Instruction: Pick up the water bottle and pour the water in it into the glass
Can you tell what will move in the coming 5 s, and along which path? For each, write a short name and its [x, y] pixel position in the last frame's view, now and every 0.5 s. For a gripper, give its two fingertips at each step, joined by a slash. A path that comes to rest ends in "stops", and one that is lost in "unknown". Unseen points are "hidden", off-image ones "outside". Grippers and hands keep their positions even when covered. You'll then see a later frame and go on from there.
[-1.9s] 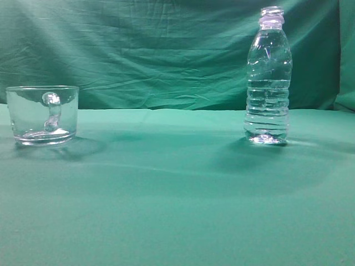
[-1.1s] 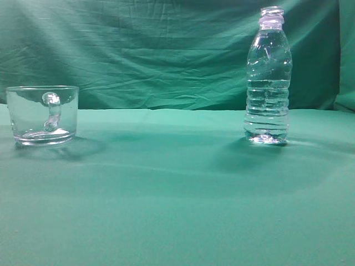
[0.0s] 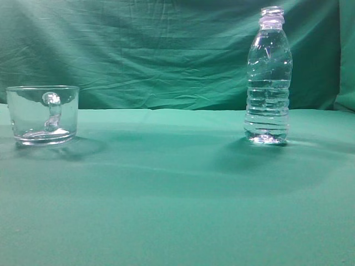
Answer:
clear plastic water bottle: [268, 78] [268, 78] [268, 78] [268, 78] [270, 79] [262, 67] [238, 24] [171, 7] [127, 42] [115, 55] [109, 59]
black robot gripper: outside outside [270, 49]/[330, 55] [241, 85]/[298, 92] [242, 95]/[291, 102] [238, 87]/[282, 89] [218, 50]/[264, 41] [163, 35]/[197, 15] [114, 64]/[150, 49] [116, 84]/[141, 64] [125, 93]/[139, 69]

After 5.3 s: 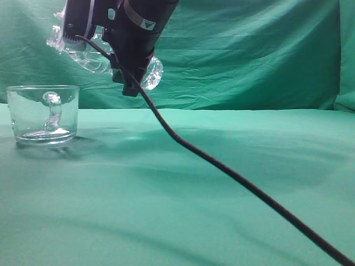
clear plastic water bottle: [106, 58] [115, 59] [120, 60] [122, 59] [122, 57] [144, 47] [201, 24] [256, 4] [265, 43] [273, 79] [273, 78]
black robot gripper: [129, 93]/[140, 68] [149, 92]/[148, 66] [158, 90]/[153, 65] [160, 89]/[154, 64] [153, 90]/[153, 65] [158, 81]/[173, 59] [196, 54]/[227, 40] [234, 30]/[279, 23] [241, 66]/[288, 63] [248, 100]/[297, 102] [244, 62]/[294, 71]

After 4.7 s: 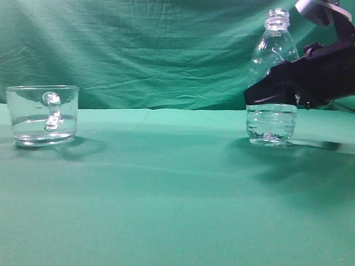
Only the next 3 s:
black robot gripper: [246, 100]/[298, 104] [243, 41]/[292, 53] [241, 6]/[288, 23] outside outside outside outside

